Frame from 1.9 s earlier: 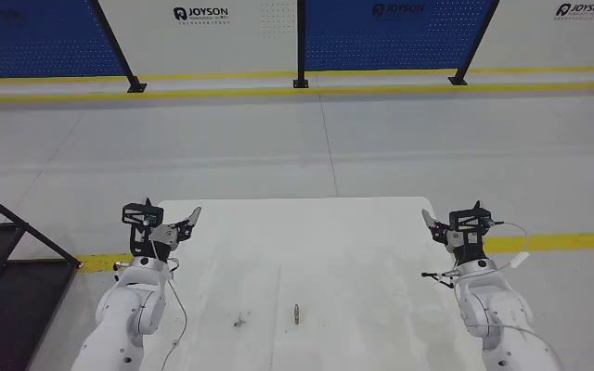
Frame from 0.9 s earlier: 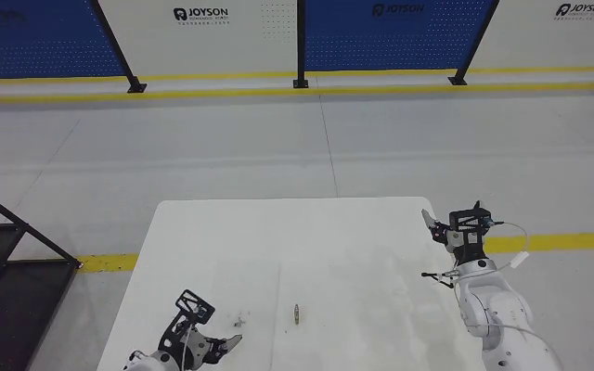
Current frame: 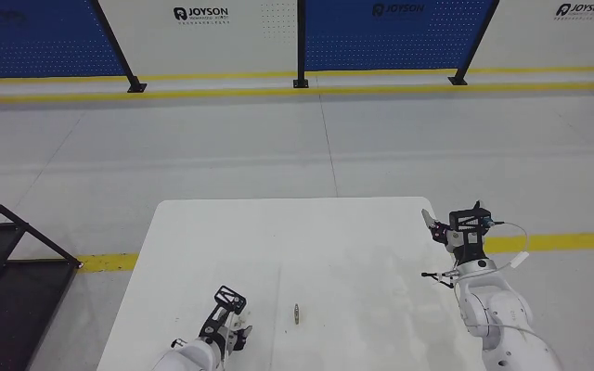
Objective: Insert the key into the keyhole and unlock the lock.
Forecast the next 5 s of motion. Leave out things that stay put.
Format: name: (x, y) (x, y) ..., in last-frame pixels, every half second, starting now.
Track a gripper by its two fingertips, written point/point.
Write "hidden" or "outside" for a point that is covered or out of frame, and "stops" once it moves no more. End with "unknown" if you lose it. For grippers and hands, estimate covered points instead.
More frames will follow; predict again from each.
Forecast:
small silver key: (240, 321) (240, 321) (239, 312) (238, 303) (236, 295) (227, 288) (222, 285) stops
brass padlock: (296, 314) (296, 314) (296, 314) (296, 314) (296, 314) (296, 314) (296, 314) (296, 313) (299, 305) (301, 298) (315, 286)
robot's left gripper: (225, 314)/(255, 333) (230, 315)/(249, 326) (235, 317)/(244, 322) (240, 315)/(240, 315) (239, 288)/(239, 288) (221, 283)/(222, 284) stops
robot's right gripper: (420, 211)/(480, 204) (420, 211)/(480, 204) (420, 211)/(480, 204) (420, 211)/(480, 204) (415, 214)/(474, 206) (326, 310)/(363, 264) (285, 343)/(318, 295) (278, 335)/(313, 296) (287, 316)/(299, 304) (296, 294)/(297, 292) (316, 277)/(317, 275)

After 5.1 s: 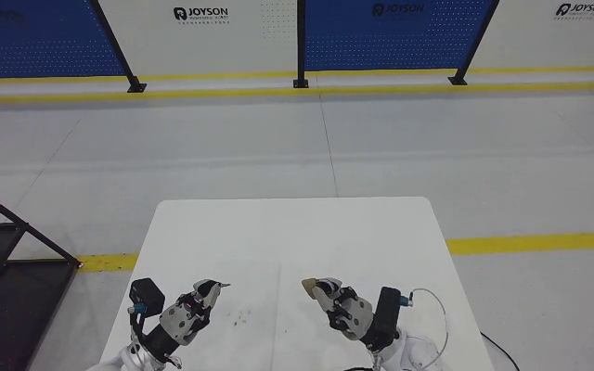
small silver key: (222, 285) (222, 283) (239, 294) (251, 286) (258, 288) (265, 288) (269, 288) (273, 287) stops
brass padlock: (316, 287) (316, 286) (296, 282) (291, 282) (293, 281) (293, 281) (291, 280) stops
robot's left gripper: (221, 283)/(222, 284) (222, 281)/(222, 282) (234, 292)/(234, 293) (243, 284)/(243, 284) (250, 287)/(250, 288) (260, 287)/(260, 288) (262, 286)/(262, 286) (267, 288)/(267, 289) (264, 280)/(266, 302) (268, 288)/(268, 291) (271, 289)/(271, 290)
robot's right gripper: (313, 284)/(314, 282) (313, 284)/(314, 282) (295, 280)/(295, 278) (291, 279)/(290, 277) (292, 277)/(292, 275) (292, 277)/(292, 275) (292, 277)/(292, 275) (287, 276)/(287, 274) (291, 274)/(291, 273) (288, 276)/(288, 275) (283, 282)/(282, 280)

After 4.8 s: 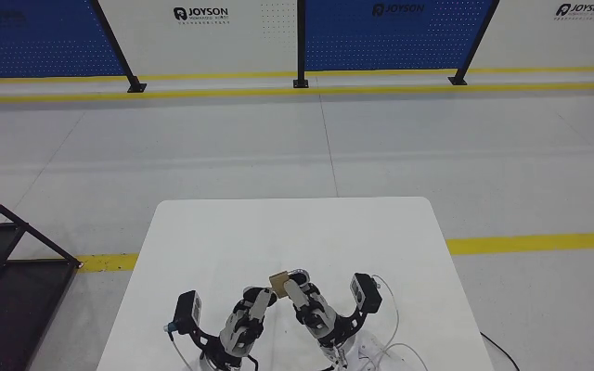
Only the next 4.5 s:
small silver key: (275, 288) (278, 292) (278, 294) (277, 293) (274, 290) (273, 288) (272, 285) (238, 327) (241, 329) (250, 324)
brass padlock: (287, 282) (287, 282) (286, 283) (286, 283) (287, 281) (286, 279) (286, 276) (242, 313) (241, 317) (250, 312)
robot's left gripper: (269, 289)/(269, 289) (275, 293)/(275, 293) (275, 296)/(276, 297) (276, 296)/(276, 296) (274, 293)/(275, 293) (273, 290)/(274, 290) (229, 275)/(274, 310) (137, 273)/(184, 308) (137, 273)/(185, 308) (149, 270)/(196, 307)
robot's right gripper: (284, 280)/(284, 278) (283, 281)/(283, 279) (282, 281)/(282, 279) (281, 282)/(281, 280) (280, 282)/(280, 280) (281, 281)/(281, 279) (286, 273)/(286, 271) (226, 322)/(227, 320) (231, 331)/(239, 324) (237, 314)/(272, 282)

